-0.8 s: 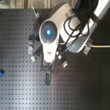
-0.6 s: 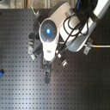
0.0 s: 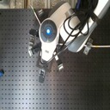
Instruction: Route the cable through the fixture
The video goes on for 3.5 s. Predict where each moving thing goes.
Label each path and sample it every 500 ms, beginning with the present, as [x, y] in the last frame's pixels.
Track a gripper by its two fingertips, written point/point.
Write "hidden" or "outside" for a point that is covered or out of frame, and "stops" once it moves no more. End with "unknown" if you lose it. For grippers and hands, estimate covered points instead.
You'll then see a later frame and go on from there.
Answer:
white cable: [63, 44] [63, 45] [63, 44] [63, 44] [63, 44] [64, 43] [65, 43] [65, 43]
robot's right gripper: [52, 43]/[52, 42] [52, 44]/[52, 43] [53, 44]/[54, 43] [53, 42]/[53, 41] [53, 41]/[54, 41] [54, 41]/[55, 41] [56, 42]/[57, 42] [57, 41]/[58, 41]

